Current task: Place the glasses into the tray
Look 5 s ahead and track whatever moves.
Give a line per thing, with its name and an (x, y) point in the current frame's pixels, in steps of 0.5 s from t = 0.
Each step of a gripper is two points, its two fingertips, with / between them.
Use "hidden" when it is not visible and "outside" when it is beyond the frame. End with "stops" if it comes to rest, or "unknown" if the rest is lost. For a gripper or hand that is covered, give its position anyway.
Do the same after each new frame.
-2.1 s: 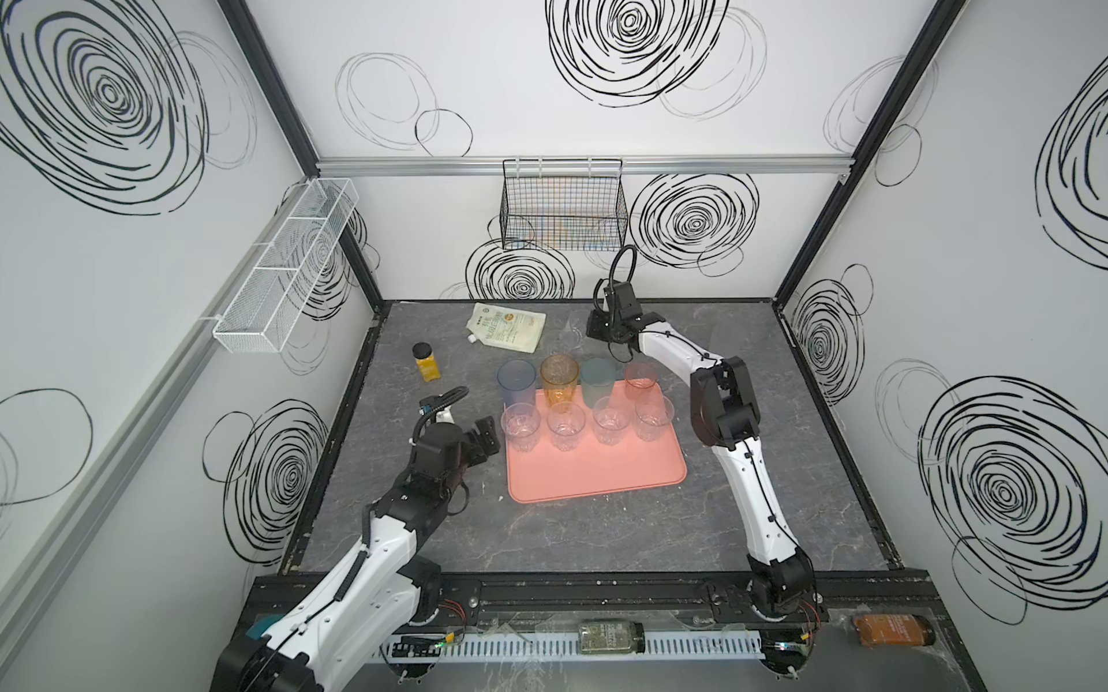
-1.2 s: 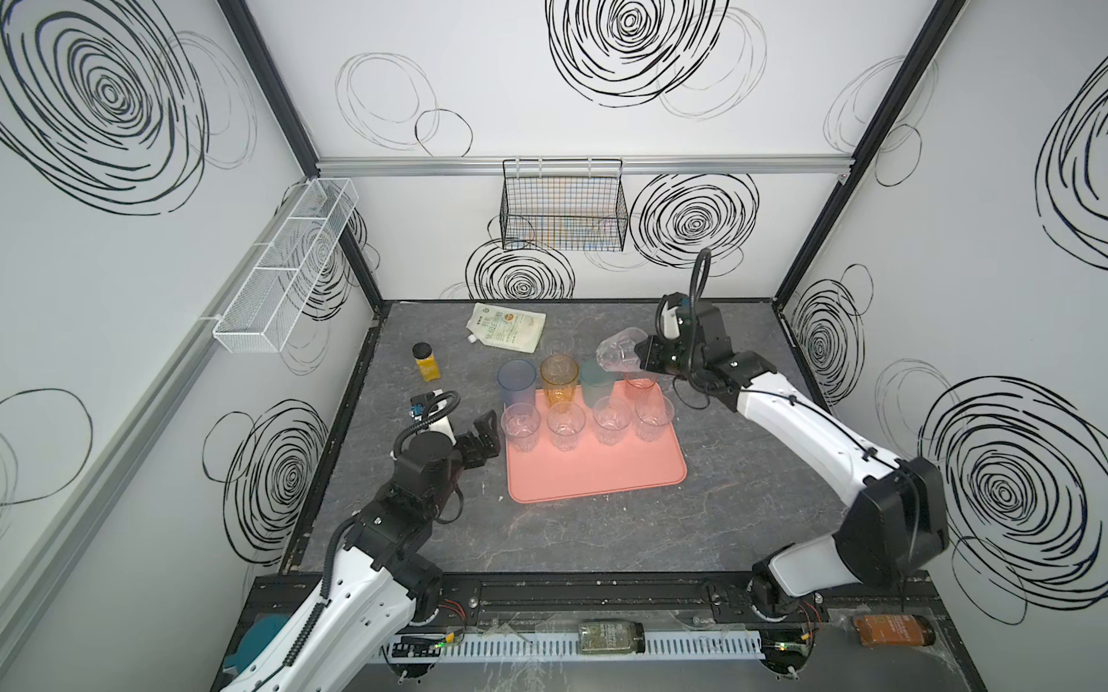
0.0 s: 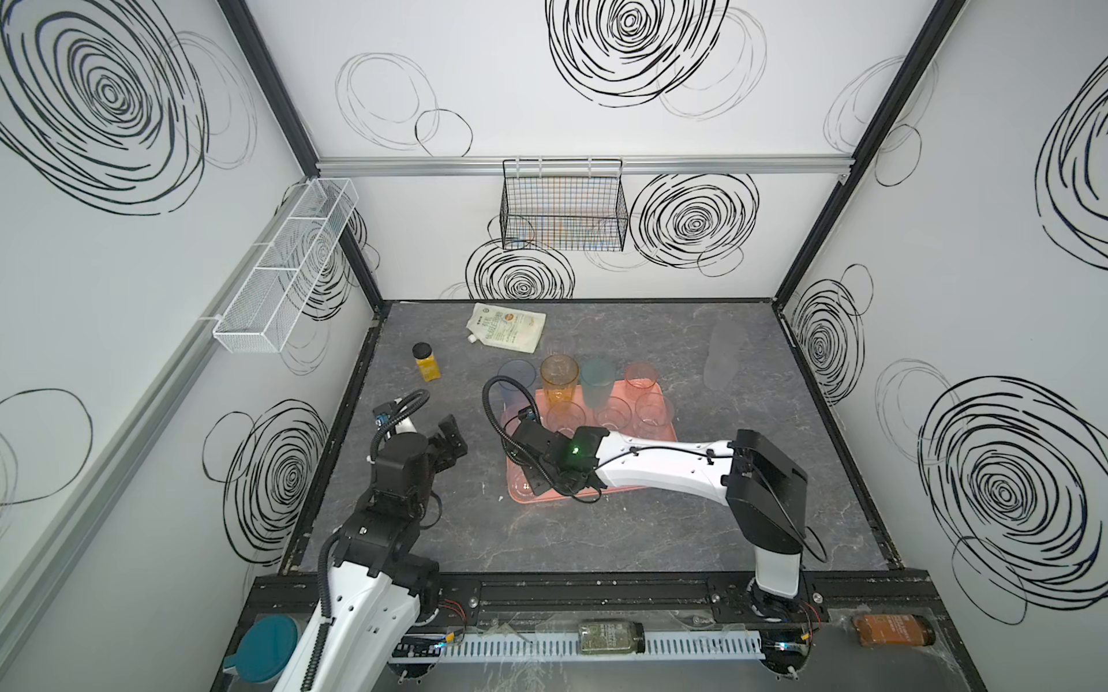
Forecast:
robot's left gripper: (409, 438)/(451, 418) (411, 437)/(452, 418) (413, 436)/(457, 418) (447, 390)/(493, 387) (431, 372)/(477, 365) (438, 377)/(482, 368) (434, 406)/(474, 389) (448, 405)/(488, 388) (456, 408)/(496, 393) (458, 413)/(499, 400) (468, 404)/(513, 399)
robot's right gripper: (537, 470)/(540, 469) (526, 475)/(542, 466) (583, 413)/(604, 409) (650, 392)/(672, 394) (669, 383)/(691, 387) (691, 385)/(713, 391) (679, 390)/(700, 397) (666, 391)/(687, 399) (606, 383)/(629, 383) (587, 395)/(611, 391) (654, 381)/(678, 384)

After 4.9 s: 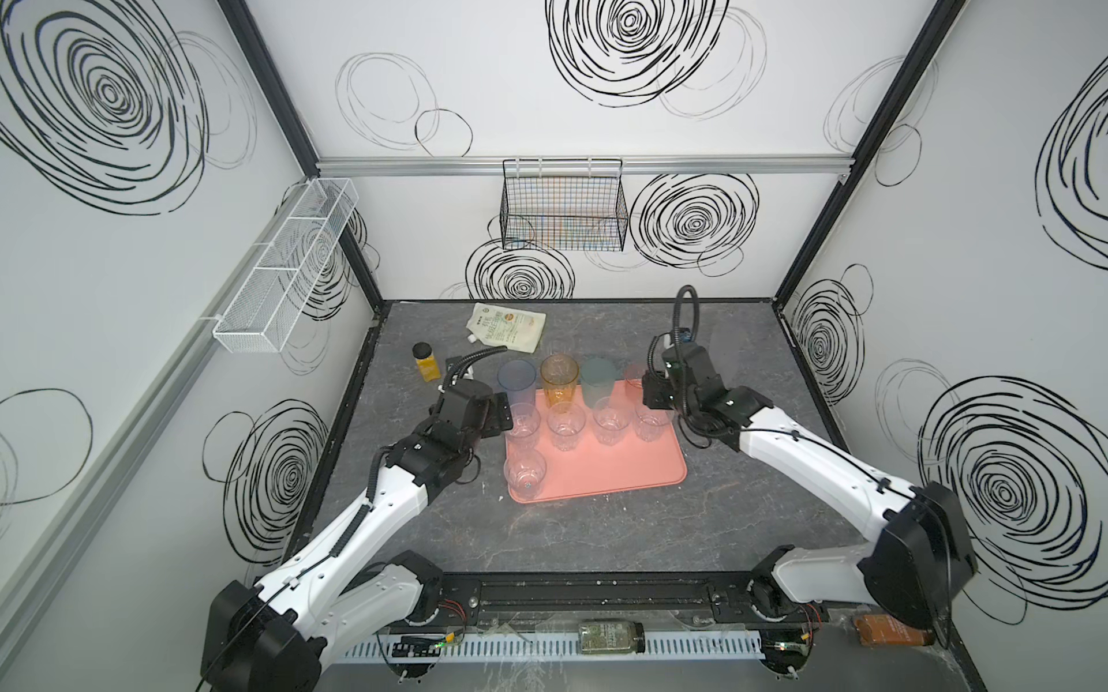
clear faceted glass: (570, 344) (570, 344) (570, 344) (570, 344) (570, 344) (570, 344) (570, 344) (570, 344) (571, 342) (587, 323) (615, 318)
robot's left gripper: (458, 406)/(502, 398) (537, 398)/(581, 406) (578, 391)/(620, 405) (581, 390)/(622, 406) (493, 346)/(537, 345) (445, 374)/(486, 366) stops
robot's right gripper: (639, 381)/(664, 382) (675, 377)/(699, 382) (685, 379)/(709, 387) (679, 383)/(702, 391) (617, 326)/(640, 330) (565, 329)/(587, 327) (557, 347)/(577, 343) (564, 351)/(573, 350) (571, 347)/(576, 347) (590, 325)/(595, 326) (618, 308)/(623, 309)

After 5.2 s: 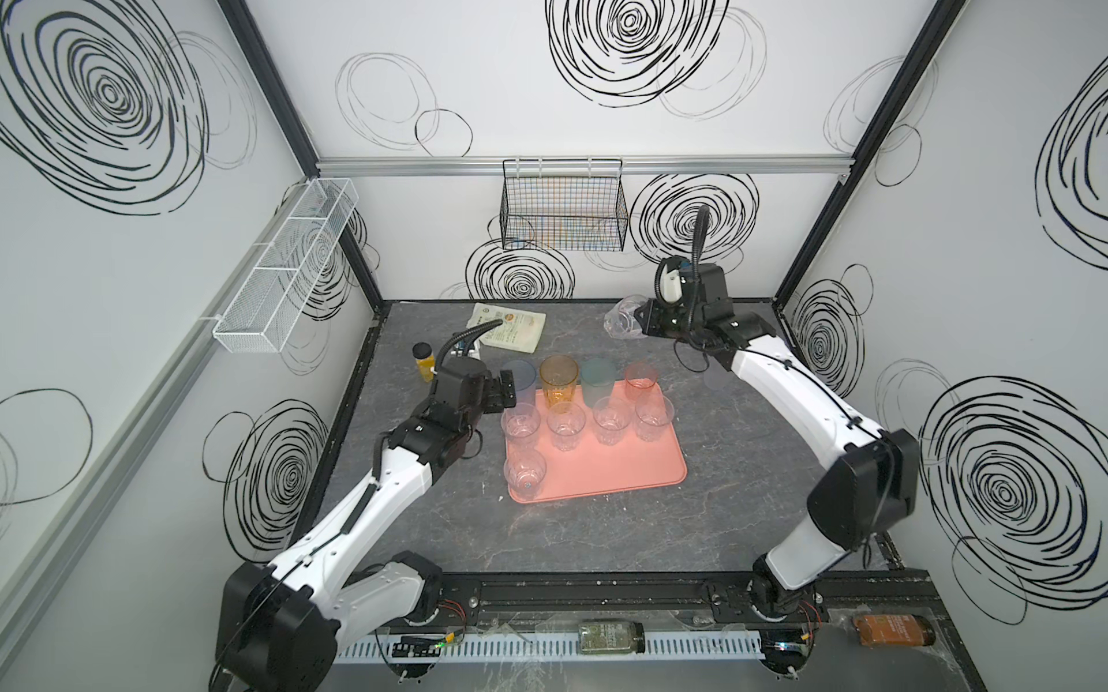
clear faceted glass: (627, 318) (607, 413) (581, 465) stops
robot's left gripper: (463, 377)/(507, 373) (480, 419)/(526, 418) (471, 437)/(517, 432) (470, 440)/(515, 435) (470, 442)/(515, 438) (479, 434)/(524, 432) (510, 435)/(556, 442) (514, 420)/(557, 428) (551, 403)/(592, 417) (553, 408)/(593, 422) (545, 412)/(585, 425)
robot's right gripper: (632, 315)/(637, 316) (607, 435)/(612, 433) (579, 468)/(584, 466) (577, 464)/(582, 463) (572, 466)/(587, 461) (588, 420)/(609, 417) (648, 368)/(669, 371) (702, 338)/(721, 347) (733, 319)/(750, 330) (734, 332)/(746, 341) (738, 332)/(741, 334)

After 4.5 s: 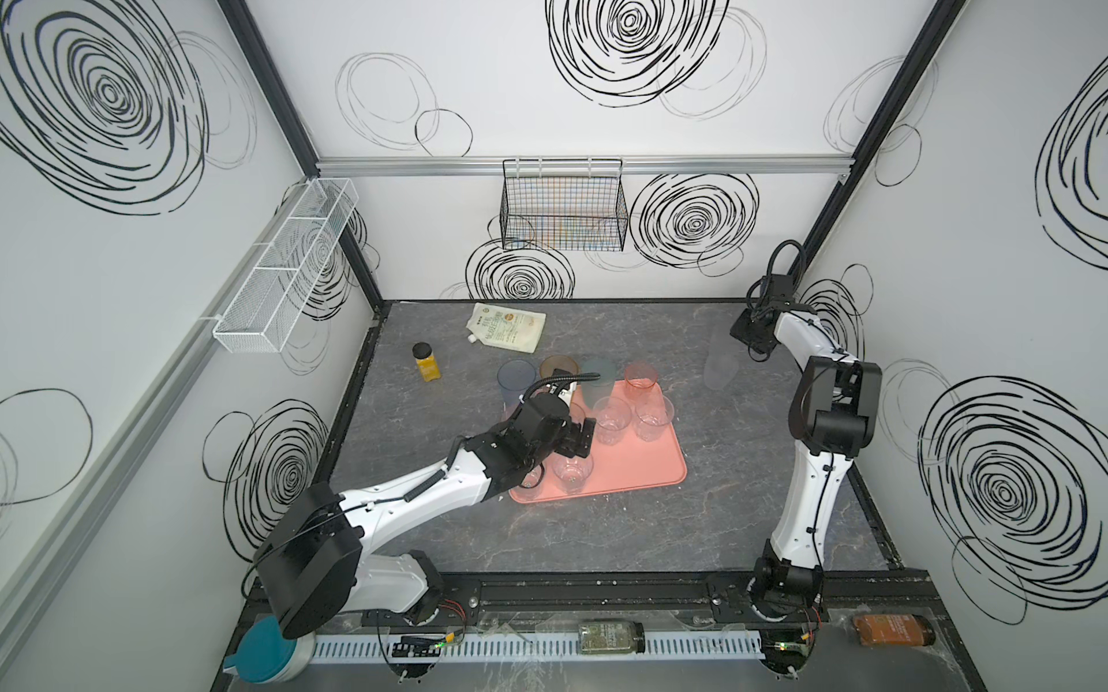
frosted grey glass: (727, 339) (725, 318) (697, 354) (653, 429) (637, 447) (624, 456) (616, 462) stops
robot's left gripper: (554, 407)/(593, 421) (546, 412)/(586, 425) (511, 416)/(554, 426) (475, 439)/(519, 442) (474, 447)/(518, 448) (473, 446)/(517, 447) (473, 446)/(517, 447) (489, 426)/(534, 431) (497, 429)/(542, 436) (509, 428)/(551, 437) (510, 427)/(552, 437)
robot's right gripper: (734, 331)/(748, 340) (738, 335)/(740, 336) (683, 331)/(686, 332) (661, 427)/(664, 427) (647, 457)/(650, 456) (631, 464)/(634, 463) (618, 460)/(631, 456) (650, 374)/(671, 374) (723, 348)/(744, 358) (728, 358)/(746, 370) (729, 365)/(732, 368)

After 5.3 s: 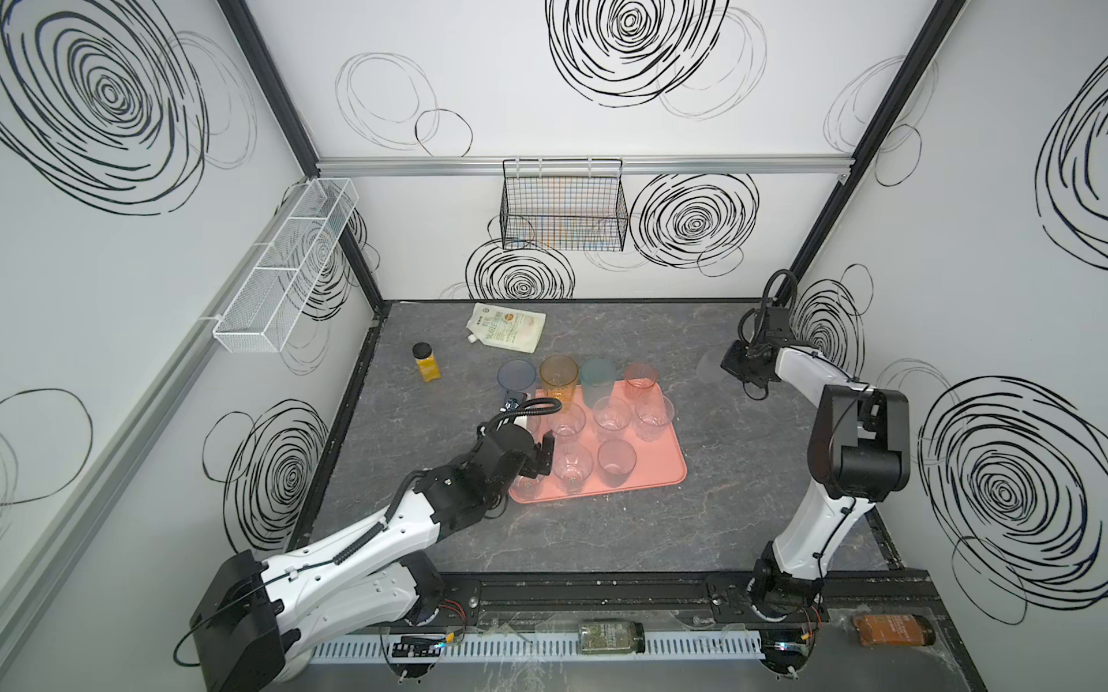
frosted pale glass: (715, 370) (699, 370) (680, 445) (660, 458) stops
robot's left gripper: (507, 424)/(550, 433) (482, 422)/(528, 426) (460, 444)/(505, 440) (459, 453)/(503, 447) (457, 454)/(501, 447) (456, 453)/(500, 446) (407, 406)/(453, 386) (394, 428)/(437, 407) (399, 419)/(442, 403) (403, 407)/(445, 395) (409, 399)/(451, 389)
robot's right gripper: (727, 366)/(728, 366) (718, 360)/(719, 360) (695, 441)/(696, 441) (673, 457)/(674, 457) (671, 456)/(672, 456) (668, 454)/(677, 453) (717, 362)/(744, 371) (752, 377)/(784, 391) (745, 393)/(777, 405) (738, 394)/(770, 402) (730, 389)/(772, 399)

